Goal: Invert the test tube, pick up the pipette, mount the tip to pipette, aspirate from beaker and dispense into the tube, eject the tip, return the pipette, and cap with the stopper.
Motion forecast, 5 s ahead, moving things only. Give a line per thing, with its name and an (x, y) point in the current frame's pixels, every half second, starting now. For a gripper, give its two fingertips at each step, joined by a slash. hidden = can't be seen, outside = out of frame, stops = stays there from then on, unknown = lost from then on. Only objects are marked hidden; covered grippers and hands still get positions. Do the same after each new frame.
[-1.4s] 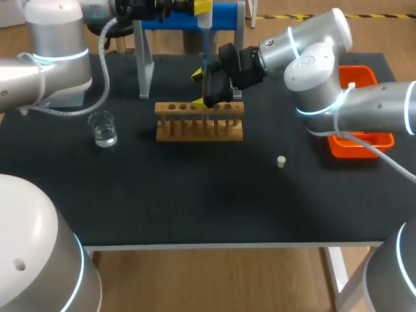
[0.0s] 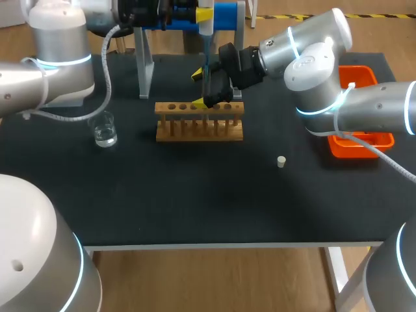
white and blue pipette: (206, 18) (206, 20) (207, 22) (207, 24) (207, 26) (207, 28) stops
robot's left gripper: (214, 4)/(213, 10) (214, 6)/(214, 12) (214, 8)/(214, 14) (213, 10)/(213, 16) (214, 12)/(214, 18) (214, 14)/(214, 20) stops
robot's right gripper: (191, 104)/(190, 81) (191, 104)/(190, 81) (191, 104)/(190, 81) (191, 104)/(190, 81) (191, 104)/(190, 81) (191, 104)/(190, 81) (191, 104)/(190, 81) (191, 104)/(190, 81) (191, 104)/(190, 81) (194, 104)/(193, 81) (208, 100)/(209, 78)

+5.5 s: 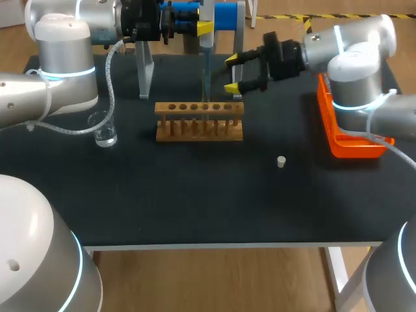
robot's right gripper: (223, 89)/(223, 66) (245, 63)/(247, 39) (259, 37)/(263, 11) (256, 7)/outside outside outside outside outside outside outside outside

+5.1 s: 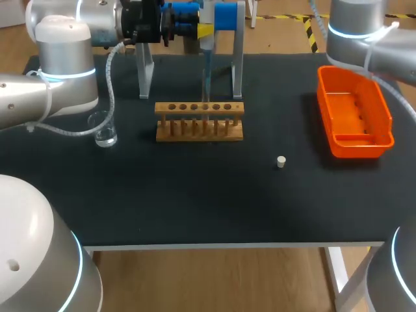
robot's right gripper: outside outside outside (245, 8)/outside (250, 56)/(247, 30) (231, 82)/(228, 59) (216, 92)/(212, 70) (204, 97)/(200, 76) (198, 102)/(195, 80) (193, 106)/(192, 83) (192, 105)/(193, 83)

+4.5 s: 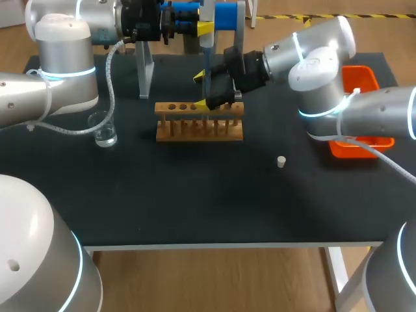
white and blue pipette: (207, 31) (207, 31) (207, 31) (207, 31) (208, 29) (209, 26) (209, 23) (209, 19) (210, 14) (211, 7) (211, 5)
robot's left gripper: (214, 18)/(214, 23) (214, 18)/(214, 23) (214, 18)/(214, 23) (214, 18)/(214, 23) (214, 18)/(214, 23) (216, 13)/(216, 19) (216, 10)/(216, 16) (215, 5)/(216, 12) outside/(219, 6) outside outside

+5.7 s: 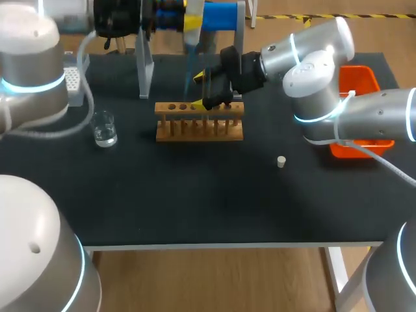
white and blue pipette: (192, 27) (200, 55) (206, 77) (208, 76) stops
robot's left gripper: (203, 10)/(203, 17) (199, 55)/(199, 62) (216, 63)/(217, 70) stops
robot's right gripper: (191, 106)/(193, 83) (191, 106)/(193, 83) (191, 106)/(193, 83) (191, 106)/(193, 83) (212, 101)/(212, 78) (240, 88)/(238, 64) (258, 92)/(253, 67) (244, 99)/(239, 73) (226, 96)/(220, 70) (208, 93)/(204, 67) (198, 91)/(197, 67)

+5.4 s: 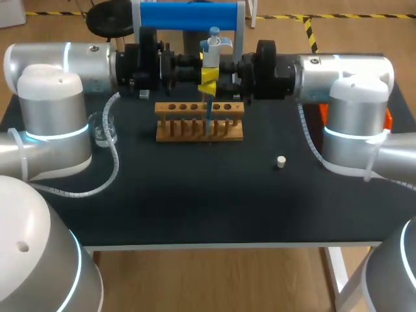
white and blue pipette: (211, 76) (211, 75) (224, 73) (252, 69) (285, 63) (291, 61) (298, 58) (333, 52) (364, 51) (382, 52) (389, 52)
robot's left gripper: (218, 62)/(219, 69) (219, 62)/(219, 69) (217, 53)/(221, 79) stops
robot's right gripper: (196, 84)/(196, 71) (196, 82)/(196, 75) (205, 80)/(204, 73) (241, 76)/(238, 68) (278, 69)/(274, 63) (281, 68)/(276, 62) (282, 68)/(277, 62) (323, 60)/(318, 53) (361, 57)/(356, 51) (374, 59)/(369, 52) (379, 58)/(374, 51)

